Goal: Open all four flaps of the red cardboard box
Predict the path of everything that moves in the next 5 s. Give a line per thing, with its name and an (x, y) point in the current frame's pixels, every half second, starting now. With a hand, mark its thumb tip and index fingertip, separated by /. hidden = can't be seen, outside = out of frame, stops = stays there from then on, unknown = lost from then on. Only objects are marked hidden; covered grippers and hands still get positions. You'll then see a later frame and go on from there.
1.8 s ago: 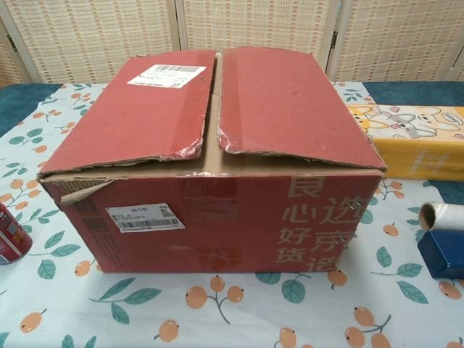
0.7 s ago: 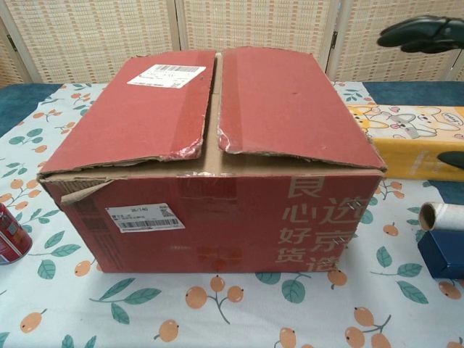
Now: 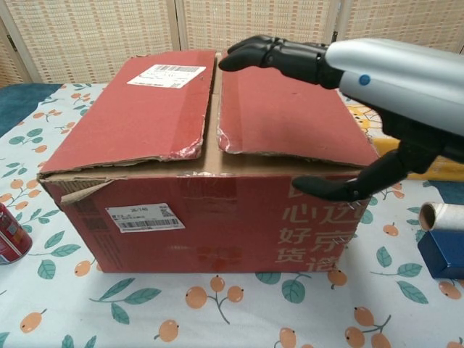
red cardboard box: (212, 159) (212, 159) (212, 159) (212, 159) (217, 155) (233, 146) (224, 157) stops
left robot hand: outside outside outside outside outside outside outside (0, 192)/(8, 107) (1, 179)/(56, 94) (40, 180)/(108, 92) (86, 174)/(147, 88)
right robot hand: (293, 183)/(220, 66) (252, 178)/(180, 67) (232, 164)/(168, 67) (222, 145)/(164, 50) (273, 101)/(220, 9) (449, 30)/(406, 0) outside outside outside outside outside

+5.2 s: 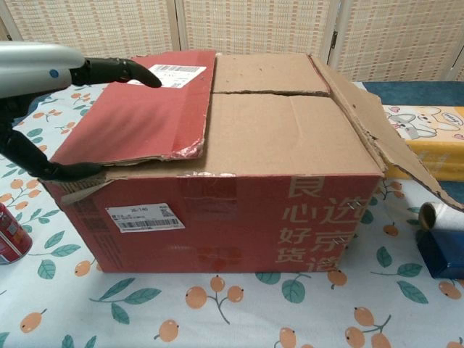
red cardboard box: (222, 159) (222, 159) (222, 159) (222, 159) (221, 159) (219, 158) (207, 150) (196, 145) (212, 160) stops
left robot hand: (103, 168)/(160, 85) (111, 173)/(168, 88) (122, 171)/(178, 91) (147, 163)/(199, 92) (156, 152)/(205, 67) (145, 117)/(188, 19) (103, 70)/(142, 0) (21, 26)/(58, 0) outside outside outside
right robot hand: outside outside outside outside outside outside outside outside outside (455, 85)/(436, 7) (332, 76)/(295, 9)

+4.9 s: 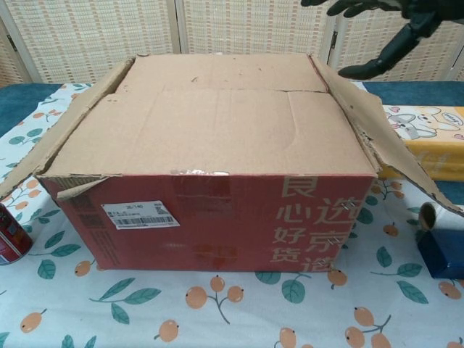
red cardboard box: (212, 160) (212, 160) (212, 160) (212, 160) (212, 157) (213, 144) (213, 144) (212, 154) (212, 160) stops
right robot hand: (339, 72)/(302, 4) (304, 91)/(270, 30) (297, 95)/(266, 42) (291, 90)/(265, 40) (289, 60)/(267, 10) (293, 14)/(272, 1) outside outside (299, 13)/(287, 0) (288, 35)/(270, 21) (286, 63)/(257, 45)

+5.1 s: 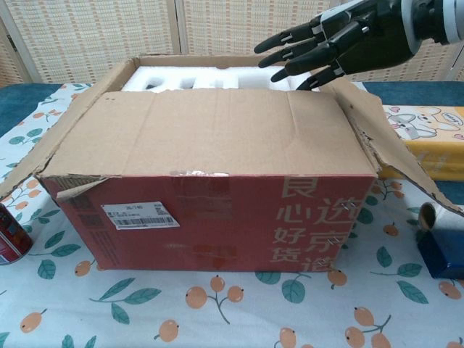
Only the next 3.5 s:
red cardboard box: (212, 160) (211, 154) (210, 137) (210, 130) (214, 154) (213, 189) (212, 197) (212, 198)
right robot hand: (286, 69)/(255, 50) (288, 54)/(254, 37) outside outside (349, 38)/(323, 4) (403, 13)/(387, 1) (419, 54)/(437, 0) outside

